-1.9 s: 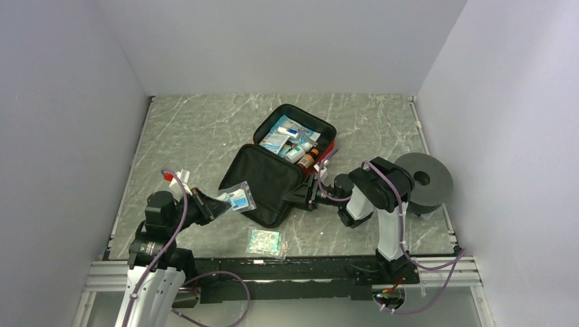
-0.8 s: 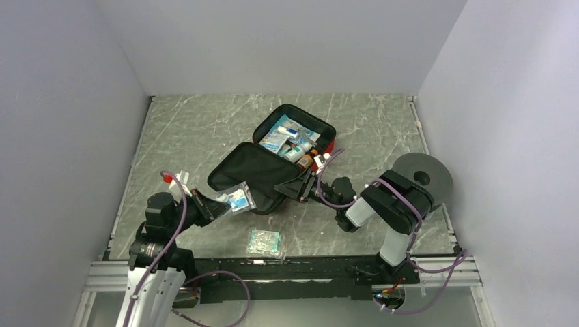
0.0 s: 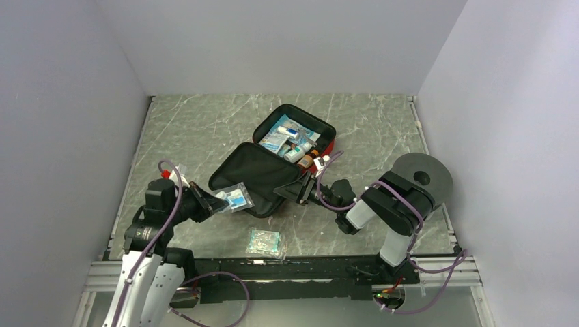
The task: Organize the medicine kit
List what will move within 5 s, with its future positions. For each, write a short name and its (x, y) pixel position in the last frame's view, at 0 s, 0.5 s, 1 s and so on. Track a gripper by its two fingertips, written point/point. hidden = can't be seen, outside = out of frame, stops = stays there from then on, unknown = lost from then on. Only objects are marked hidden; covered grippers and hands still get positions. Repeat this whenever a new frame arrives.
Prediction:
clear bag of blue wipes: (234, 198) (235, 199) (236, 197) (241, 192) (251, 191) (258, 191) (253, 195) (252, 194) (257, 189) stops
robot's left gripper: (227, 202)/(227, 202) (228, 204)/(228, 204) (229, 201)/(229, 201) (233, 195)/(233, 195) (245, 195)/(245, 195) (256, 195)/(256, 195) (248, 200)/(255, 191) (244, 203)/(253, 194) (252, 191)/(260, 183) (248, 195)/(258, 188) (237, 196)/(249, 191)

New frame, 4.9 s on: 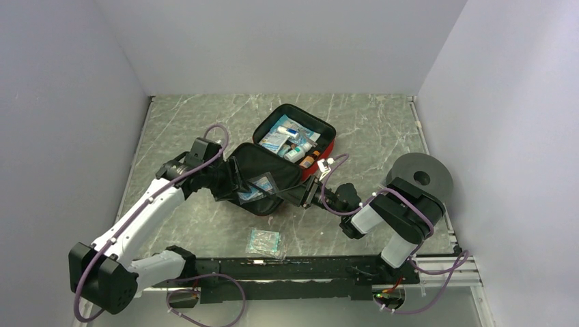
clear bag of blue wipes: (258, 188) (257, 189) (260, 185) (272, 180) stops
robot's left gripper: (238, 196)/(250, 191) (240, 203)/(243, 201) (248, 198)/(249, 198) (262, 193)/(262, 193) (257, 193)/(263, 191) (236, 211)/(246, 208) (230, 242)/(243, 238) (235, 246)/(248, 241) (241, 243)/(253, 238) (248, 243)/(254, 240) (252, 243)/(252, 243)

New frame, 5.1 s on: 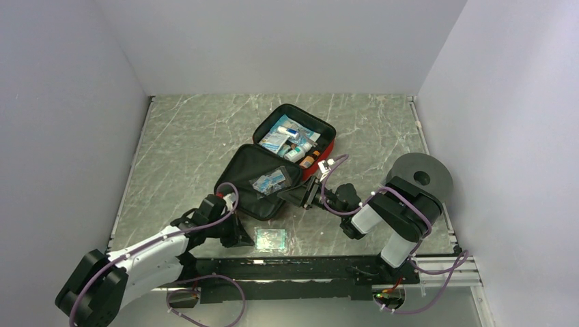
clear bag of blue wipes: (271, 182) (271, 182) (271, 183) (271, 186) (265, 195) (255, 208) (252, 213) (254, 210) (258, 206) (260, 203) (261, 202)
robot's left gripper: (253, 242)/(253, 242) (248, 235)/(248, 235) (243, 236)/(243, 236) (241, 239)/(244, 238) (241, 239)/(245, 238) (236, 243)/(246, 239) (237, 238)/(247, 235) (238, 228)/(246, 226) (240, 215)/(248, 213) (247, 201)/(254, 200) (241, 199)/(249, 198)
robot's right gripper: (278, 193)/(282, 194) (279, 193)/(283, 194) (279, 194)/(283, 195) (279, 197)/(284, 199) (288, 207)/(294, 209) (297, 213)/(302, 212) (303, 224)/(312, 224) (293, 239)/(302, 239) (282, 242)/(290, 242) stops

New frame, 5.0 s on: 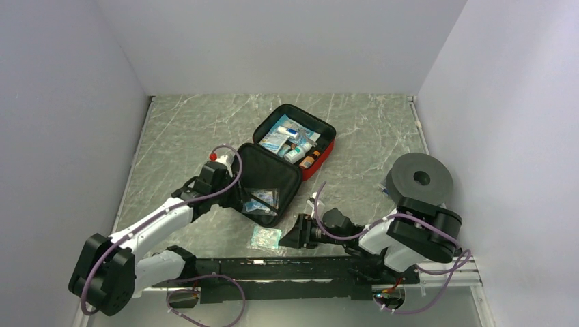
clear bag of blue wipes: (261, 201) (256, 208) (251, 213) stops
clear bag of green bandages: (268, 238) (267, 238) (266, 238) (267, 238) (269, 238) (269, 240) (266, 245) (263, 246) (261, 247) (260, 248) (256, 247)
robot's left gripper: (242, 199)/(249, 198) (233, 211)/(242, 209) (236, 239)/(247, 237) (247, 236)/(257, 233) (251, 238)/(258, 237) (254, 242)/(254, 242) (248, 246)/(248, 246) (245, 245)/(245, 245) (243, 247)/(243, 247) stops
robot's right gripper: (279, 242)/(287, 243) (278, 242)/(286, 242) (276, 242)/(285, 242) (276, 242)/(285, 242) (276, 242)/(284, 242) (274, 243)/(283, 243) (279, 236)/(291, 235) (279, 217)/(292, 218) (275, 206)/(283, 207) (276, 206)/(278, 207) (277, 206)/(277, 206)

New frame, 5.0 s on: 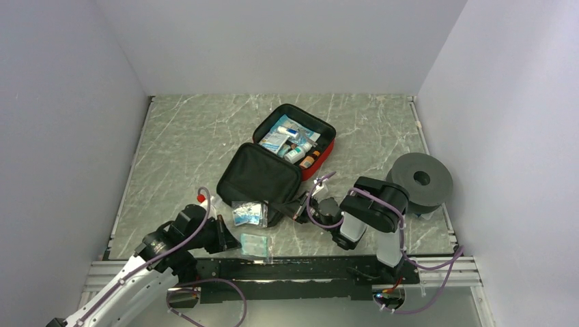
clear bag of blue wipes: (250, 213) (246, 210) (245, 206) (244, 202) (245, 201) stops
clear bag of green bandages: (256, 247) (235, 228) (228, 209) (232, 188) (239, 194) (241, 194) (251, 187) (263, 179) stops
robot's left gripper: (240, 244)/(240, 244) (225, 225)/(225, 225) (216, 203)/(216, 203) (228, 184)/(228, 184) (231, 194)/(231, 194) (228, 197)/(228, 197) (238, 195)/(238, 195) (249, 183)/(249, 183) (235, 185)/(248, 182) (212, 211)/(229, 207) (218, 212)/(234, 206)
robot's right gripper: (277, 206)/(277, 206) (275, 203)/(275, 203) (274, 199)/(274, 199) (275, 194)/(275, 194) (275, 192)/(275, 193) stops

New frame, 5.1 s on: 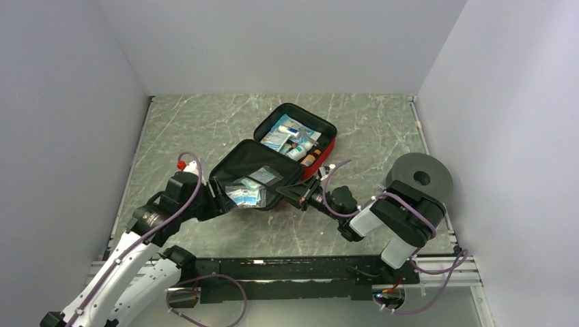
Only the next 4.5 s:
red and black medicine case: (274, 157) (274, 157) (274, 157) (274, 157) (274, 157) (272, 156) (264, 153) (254, 156) stops
clear bag of blue wipes: (245, 196) (250, 191) (256, 187) (260, 186) (261, 185) (255, 182) (242, 177) (228, 178) stops
clear bag of green bandages: (263, 178) (264, 178) (265, 175) (268, 174) (270, 173) (266, 171) (254, 168) (241, 170) stops
robot's left gripper: (222, 208)/(235, 204) (235, 199)/(236, 199) (242, 188)/(242, 188) (250, 181)/(250, 181) (250, 177)/(256, 175) (222, 188)/(239, 184) (213, 219)/(226, 214) (213, 217)/(225, 212) (206, 209)/(219, 202) (205, 198)/(219, 190)
robot's right gripper: (277, 189)/(277, 189) (277, 189)/(277, 189) (277, 189)/(277, 190) (277, 190)/(277, 190) (277, 189)/(277, 190) (275, 190)/(275, 190) (258, 179)/(258, 179) (244, 186)/(244, 186) (242, 190)/(242, 191) (237, 199)/(237, 204)

